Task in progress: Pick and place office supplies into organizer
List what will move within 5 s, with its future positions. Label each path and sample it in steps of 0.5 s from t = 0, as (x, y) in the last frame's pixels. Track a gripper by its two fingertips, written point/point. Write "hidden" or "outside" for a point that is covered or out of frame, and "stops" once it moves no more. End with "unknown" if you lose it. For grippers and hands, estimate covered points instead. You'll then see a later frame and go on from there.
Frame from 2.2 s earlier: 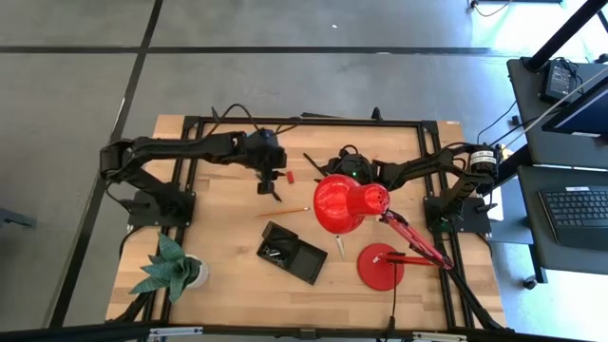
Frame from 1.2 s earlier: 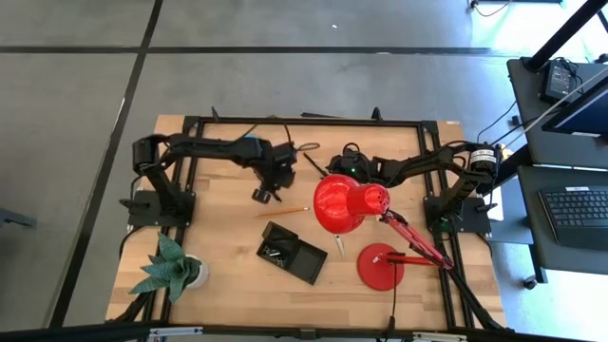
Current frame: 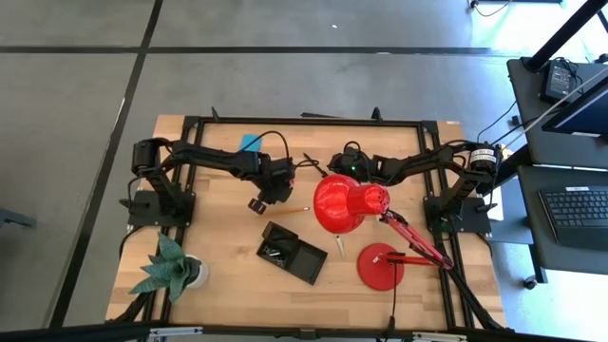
black pen: (269, 188) hidden hidden hidden hidden hidden (286, 213) (291, 229) hidden hidden (279, 240)
robot's left gripper: (281, 193)/(277, 199) (279, 196)/(275, 202) (277, 197)/(274, 201) (277, 200)/(276, 202) (280, 194)/(279, 195) (288, 190)/(287, 191) (296, 220)/(296, 221) (301, 236)/(300, 237) (298, 246)/(298, 246) (294, 239)/(294, 240) (291, 194)/(291, 195)

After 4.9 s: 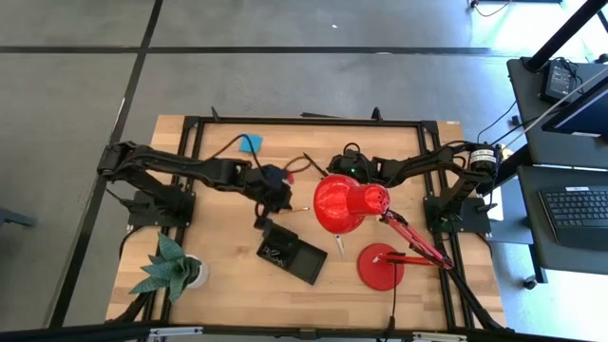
orange pencil: (284, 212) (284, 212) (284, 212) (284, 212) (283, 211) (282, 210) (279, 205) (281, 199) (282, 193) stops
robot's left gripper: (292, 208)/(292, 208) (291, 191)/(290, 197) (299, 192)/(298, 200) (304, 200)/(302, 208) (298, 202)/(296, 210) (290, 202)/(289, 210) (283, 204)/(282, 208) (286, 201)/(285, 202) (289, 190)/(289, 191) (295, 191)/(295, 192) (296, 190)/(296, 190)
robot's right gripper: (321, 178)/(326, 169) (321, 178)/(326, 169) (321, 178)/(326, 169) (321, 178)/(326, 168) (321, 178)/(326, 168) (321, 178)/(326, 168) (321, 178)/(326, 168) (318, 176)/(323, 166) (311, 180)/(314, 169) (312, 187)/(314, 176) (306, 194)/(307, 183)

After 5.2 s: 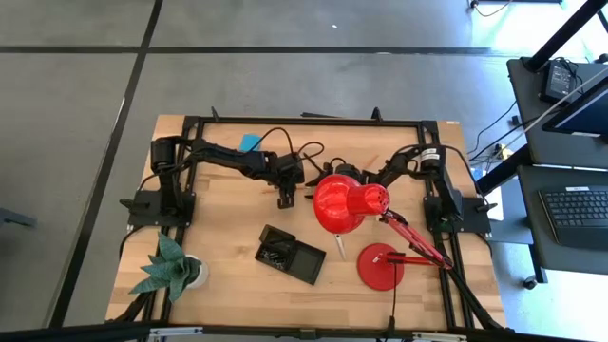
robot's right gripper: (304, 197)/(305, 186) (306, 196)/(306, 185) (307, 195)/(307, 188) (307, 194)/(307, 188) (308, 191)/(308, 189) (308, 190)/(308, 190) (308, 189)/(308, 189) (308, 188)/(308, 188) stops

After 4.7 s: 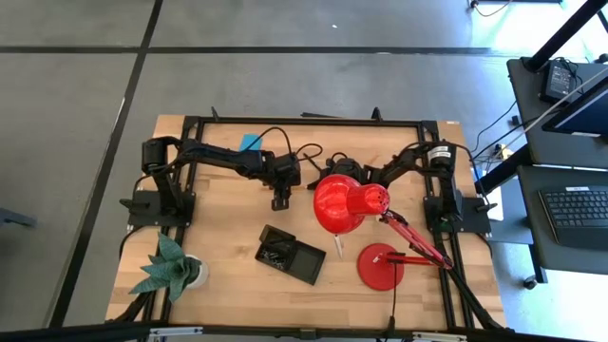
orange pencil: (282, 187) (282, 187) (282, 187) (282, 187) (282, 187) (281, 186) (281, 186) (281, 186) (280, 182) (273, 193) (265, 209)
robot's left gripper: (290, 186)/(290, 194) (292, 186)/(292, 194) (293, 181)/(293, 191) (290, 178)/(290, 189) (289, 180)/(290, 188) (288, 182)/(289, 186) (289, 184)/(289, 185) (289, 185)/(289, 186) (289, 182)/(289, 182) (295, 168)/(295, 169) (286, 204)/(286, 205)
robot's right gripper: (307, 187)/(307, 187) (309, 183)/(309, 183) (309, 183)/(309, 182) (305, 185)/(305, 184) (304, 185)/(304, 185) (304, 185)/(304, 184) (303, 184)/(303, 184) (303, 189)/(303, 186) (305, 185)/(308, 174) (310, 185)/(313, 174) (310, 185)/(313, 174)

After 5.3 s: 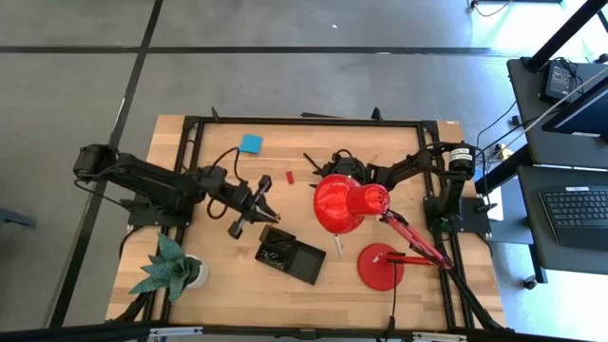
orange pencil: (260, 219) (272, 231) (279, 240) (282, 241) stops
robot's left gripper: (280, 221)/(279, 222) (289, 231)/(288, 232) (292, 239)/(291, 240) (291, 240)/(291, 242) (292, 238)/(289, 243) (287, 218)/(285, 224) (283, 182)/(281, 192) (282, 173)/(278, 180) (290, 163)/(285, 170) (296, 165)/(292, 172) (296, 164)/(291, 173)

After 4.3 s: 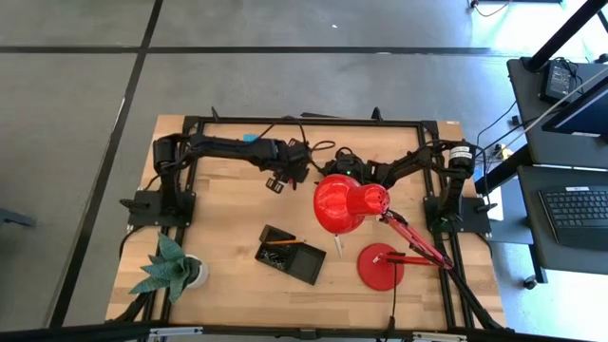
robot's left gripper: (295, 164)/(291, 172) (296, 165)/(292, 172) (295, 162)/(289, 173) (296, 177)/(287, 185) stops

